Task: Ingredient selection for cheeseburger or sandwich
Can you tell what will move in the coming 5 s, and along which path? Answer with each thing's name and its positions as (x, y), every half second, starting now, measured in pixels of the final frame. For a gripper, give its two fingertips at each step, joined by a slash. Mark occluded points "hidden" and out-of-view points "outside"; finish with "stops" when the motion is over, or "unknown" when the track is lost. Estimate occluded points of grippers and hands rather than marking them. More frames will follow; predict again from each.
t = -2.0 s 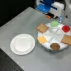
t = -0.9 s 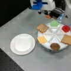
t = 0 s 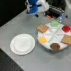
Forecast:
gripper: (38, 17)/(45, 17) (38, 20)/(44, 18) (38, 22)/(43, 20) (38, 25)/(42, 21) (38, 26)/(42, 22) (39, 26)/(42, 21) (39, 27)/(42, 22) (39, 28)/(42, 24) (39, 28)/(42, 24) (39, 29)/(42, 24) (39, 29)/(42, 25)

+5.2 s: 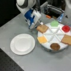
bread slice: (42, 28) (42, 28) (43, 28) (40, 25) (37, 23) (34, 20) (30, 21) (27, 26) (25, 31) (23, 36) (22, 38)
gripper: (39, 29)/(42, 25) (40, 28)/(41, 26) (40, 27)/(41, 27) (38, 25)/(39, 25) (36, 20)/(36, 19) (33, 19)/(33, 18) (28, 19)/(28, 19) (26, 23)/(27, 23) (23, 31)/(24, 31) (21, 34)/(21, 34) (21, 37)/(22, 37)

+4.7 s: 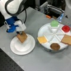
bread slice: (22, 37) (22, 39) (22, 40) (22, 41) (22, 42) (21, 43) (22, 44) stops
gripper: (21, 35)/(21, 35) (21, 38)/(22, 38) (21, 39)/(22, 39) (21, 40)/(22, 40) (21, 40)/(21, 40) (19, 40)/(23, 40) (18, 39)/(23, 39) (17, 38)/(22, 37) (17, 36)/(22, 35) (17, 31)/(23, 31) (21, 27)/(29, 29)

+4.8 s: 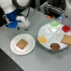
gripper: (19, 29)/(26, 30) (27, 25)/(35, 27) (39, 23)/(48, 26) (46, 24)/(55, 27) (48, 26)/(57, 30) (49, 28)/(59, 32) (50, 29)/(59, 33) (50, 30)/(59, 34) (50, 31)/(58, 35) (50, 31)/(58, 35) (50, 32)/(58, 36)

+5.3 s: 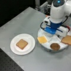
bread slice: (68, 40) (68, 40) (68, 40) (68, 38) (68, 36) (69, 35) (68, 32) (68, 31) (68, 31) (68, 30) (67, 30)
yellow cheese slice: (42, 40) (42, 40) (42, 40) (44, 41) (45, 42) (46, 44) (50, 45) (51, 46) (52, 46) (52, 46) (53, 46)
brown burger patty: (55, 47) (55, 47) (55, 47) (57, 46) (60, 46) (62, 45) (65, 44) (66, 43) (67, 43) (67, 42) (67, 42)
gripper: (50, 33)/(58, 37) (50, 33)/(58, 37) (49, 33)/(58, 36) (49, 34)/(58, 36) (49, 34)/(58, 35) (49, 35)/(58, 35) (49, 36)/(58, 34) (49, 37)/(58, 34) (49, 37)/(58, 34) stops

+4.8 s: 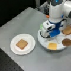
bread slice: (67, 30) (67, 30) (67, 30) (67, 30) (67, 30) (67, 29) (66, 29) stops
green lettuce leaf: (44, 27) (44, 27) (44, 27) (44, 27) (44, 27) (43, 27) (43, 28) stops
yellow cheese slice: (53, 46) (53, 46) (53, 46) (53, 46) (53, 46) (54, 46) (55, 46) stops
brown burger patty: (67, 42) (67, 42) (67, 42) (67, 42) (67, 42) (68, 41) (68, 41) stops
gripper: (49, 37)/(58, 34) (50, 38)/(58, 34) (50, 38)/(58, 34) (50, 37)/(59, 34) (51, 37)/(60, 34) (52, 35)/(61, 33) (52, 34)/(62, 32) (52, 31)/(62, 29) (48, 29)/(59, 28) (47, 25)/(57, 25) (45, 22)/(53, 22)

